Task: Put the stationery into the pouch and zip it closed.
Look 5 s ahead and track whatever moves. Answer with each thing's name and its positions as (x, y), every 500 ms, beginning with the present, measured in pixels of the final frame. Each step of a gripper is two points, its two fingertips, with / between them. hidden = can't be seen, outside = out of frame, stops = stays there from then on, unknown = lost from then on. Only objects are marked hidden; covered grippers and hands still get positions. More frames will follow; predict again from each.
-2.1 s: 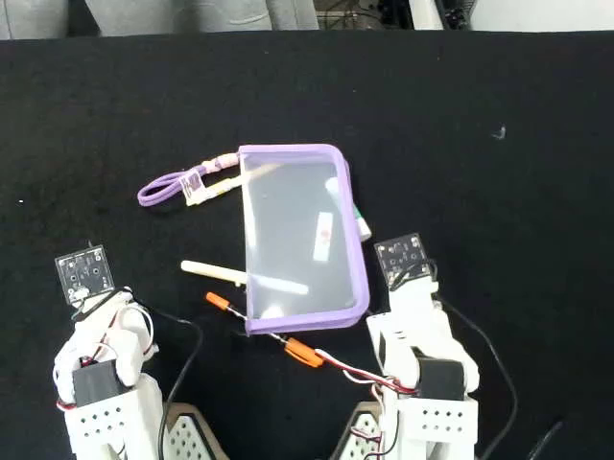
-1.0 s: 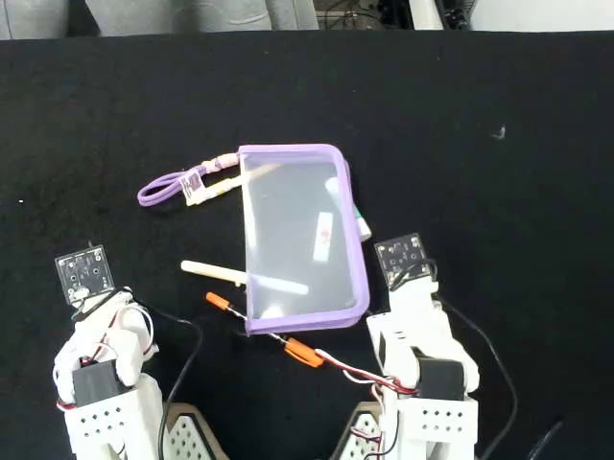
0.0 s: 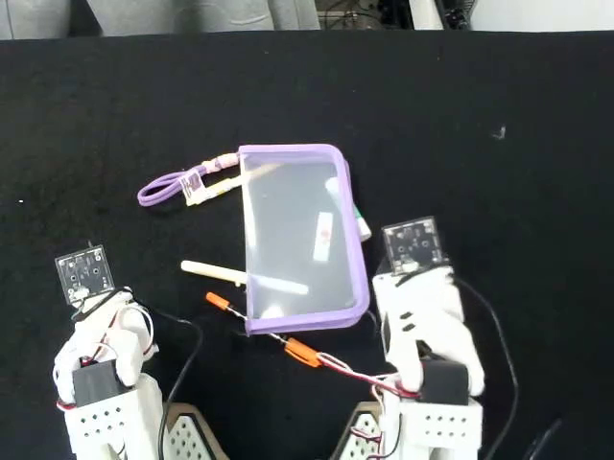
left gripper: (100, 311)/(109, 310) (100, 311)/(109, 310) (100, 311)/(109, 310) (100, 311)/(109, 310) (100, 311)/(109, 310) (100, 311)/(110, 310) (102, 309)/(113, 307) (105, 256)/(133, 256) (135, 188)/(175, 189) (223, 144)/(255, 142) (172, 158)/(206, 144)
right gripper: (388, 255)/(399, 253) (391, 189)/(404, 189) (376, 103)/(388, 101) (368, 121)/(379, 118) (378, 120)/(394, 116) (474, 58)/(507, 49) (586, 31)/(612, 30) (612, 22)/(612, 25) (612, 28)/(612, 31) (612, 43)/(612, 48) (612, 43)/(612, 48)

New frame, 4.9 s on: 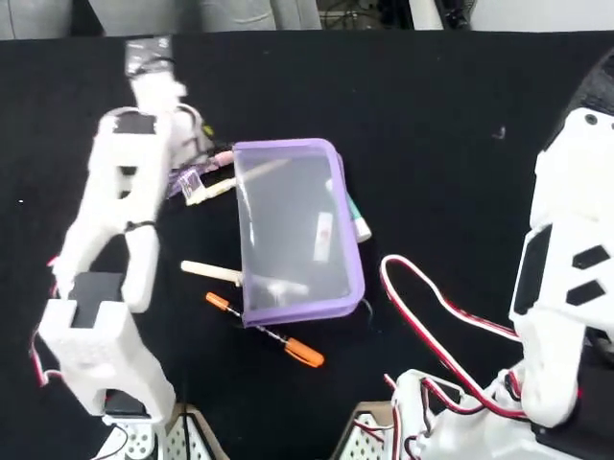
translucent purple zip pouch: (297, 231) (297, 231) (297, 231) (297, 231) (291, 229) (258, 207) (186, 153) (162, 131) (298, 219) (288, 242) (287, 254)
small white and green eraser: (323, 237) (323, 237) (323, 237) (323, 237) (323, 237) (319, 234) (307, 228) (298, 223) stops
left gripper: (173, 147)/(210, 132) (171, 203)/(190, 192) (175, 204)/(190, 195) (179, 208)/(189, 203) (160, 138)/(169, 134) (132, 69)/(143, 67) (101, 31)/(114, 30) (96, 0)/(111, 0) (190, 4)/(205, 6) (260, 23)/(271, 30) (294, 30)/(304, 38)
right gripper: (612, 43)/(612, 48) (612, 43)/(612, 48) (612, 43)/(612, 48) (612, 43)/(612, 48) (612, 43)/(612, 48) (594, 42)/(612, 46) (545, 38)/(608, 42) (478, 55)/(574, 51) (366, 166)/(447, 128) (343, 278)/(406, 224) (306, 253)/(361, 207)

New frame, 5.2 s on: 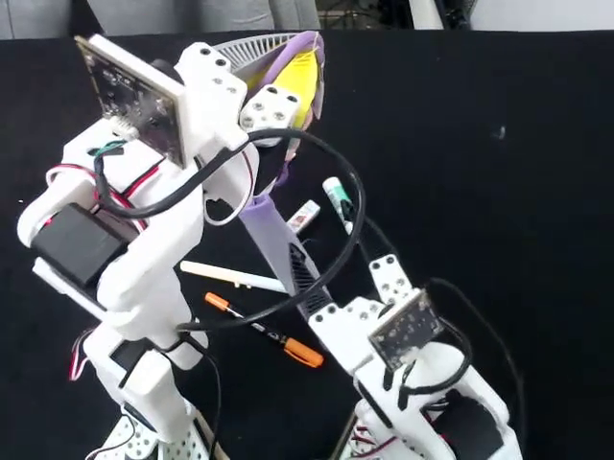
translucent purple zip pouch: (286, 259) (317, 258) (374, 244) (367, 244) (372, 241) (364, 238) (353, 243) (347, 247) (364, 259) (363, 240) (349, 228)
left gripper: (307, 34)/(317, 41) (361, 50)/(369, 59) (402, 80)/(410, 90) (379, 63)/(388, 72) (370, 55)/(379, 64) (355, 50)/(365, 60) (347, 49)/(357, 58) (340, 46)/(350, 56) (276, 20)/(288, 25) (128, 0)/(143, 0) (79, 6)/(94, 5)
right gripper: (291, 243)/(343, 200) (265, 267)/(314, 215) (294, 249)/(354, 201) (319, 257)/(376, 216) (391, 270)/(464, 247) (416, 260)/(492, 246) (375, 242)/(442, 222) (345, 231)/(394, 212) (343, 225)/(369, 214) (328, 210)/(349, 196) (316, 211)/(341, 193)

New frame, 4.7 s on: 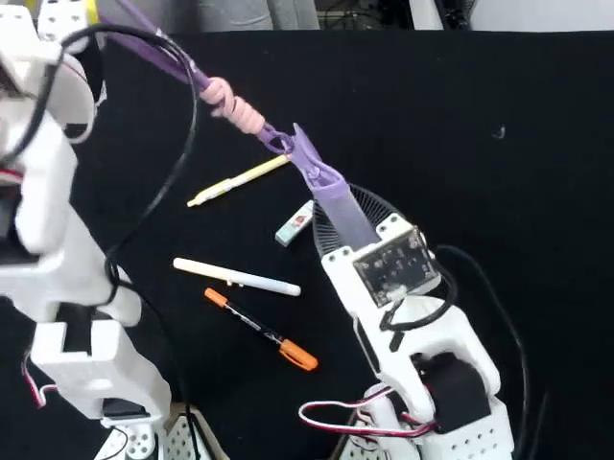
translucent purple zip pouch: (350, 220) (348, 233) (346, 246) (348, 253) (353, 254) (315, 240) (248, 216) (186, 200) (110, 218) (62, 243) (53, 249)
left gripper: (62, 0)/(79, 0) (91, 10)/(105, 9) (119, 20)/(131, 18) (137, 50)/(148, 46) (149, 74)/(159, 70) (114, 57)/(126, 54) (49, 21)/(63, 20) (5, 0)/(12, 0) outside outside outside
right gripper: (316, 198)/(341, 183) (316, 220)/(341, 200) (317, 241)/(341, 217) (320, 249)/(348, 226) (327, 251)/(359, 229) (319, 251)/(363, 218) (301, 249)/(363, 199) (294, 245)/(365, 187) (301, 235)/(372, 183) (277, 250)/(318, 205) (248, 292)/(267, 251)

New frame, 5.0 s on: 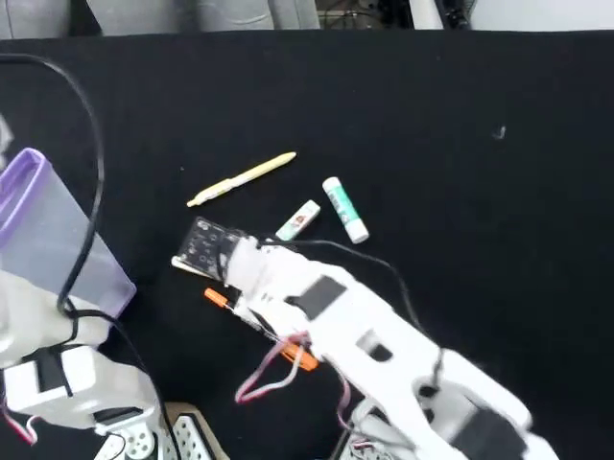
translucent purple zip pouch: (53, 249) (67, 254) (81, 259) (89, 238) (155, 187) (192, 215) (202, 220) (204, 218) (240, 230) (249, 241) (249, 237)
cream and pale blue pen: (234, 279) (234, 274) (234, 269) (268, 249) (299, 170) (324, 156) (321, 146) (311, 136) (305, 146) (297, 153) (321, 178)
left gripper: outside outside (0, 38)/(0, 38) outside (91, 0)/(107, 0) (151, 0)/(167, 0) (152, 0)/(169, 0) (139, 0)/(155, 0) (204, 0)/(217, 5) stops
right gripper: (248, 292)/(267, 251) (246, 285)/(258, 257) (244, 277)/(248, 264) (266, 255)/(273, 245) (297, 178)/(308, 172) (321, 165)/(334, 161) (310, 152)/(331, 147) (290, 139)/(321, 132) (283, 143)/(318, 140) (275, 157)/(304, 155) (299, 178)/(332, 178)

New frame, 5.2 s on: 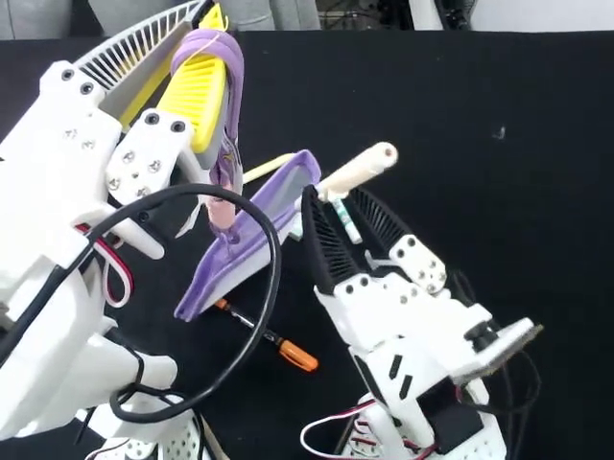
translucent purple zip pouch: (249, 236) (249, 244) (248, 240) (251, 241) (218, 217) (211, 219) (210, 218) (211, 218) (212, 217) (218, 214) (228, 218)
cream and pale blue pen: (331, 188) (302, 184) (288, 179) (252, 242) (224, 263) (217, 267) (217, 267) (217, 267) (215, 265) (209, 251) (208, 245)
left gripper: (207, 0)/(220, 5) (212, 9)/(223, 14) (212, 9)/(223, 14) (199, 4)/(211, 10) (84, 0)/(101, 0) (75, 0)/(92, 0) stops
right gripper: (309, 187)/(343, 187) (280, 186)/(314, 184) (266, 191)/(299, 175) (307, 204)/(392, 149) (331, 294)/(408, 220) (282, 334)/(312, 268) (280, 350)/(300, 293) (278, 352)/(298, 299) (269, 349)/(286, 306) (257, 343)/(271, 314) (257, 337)/(266, 321)

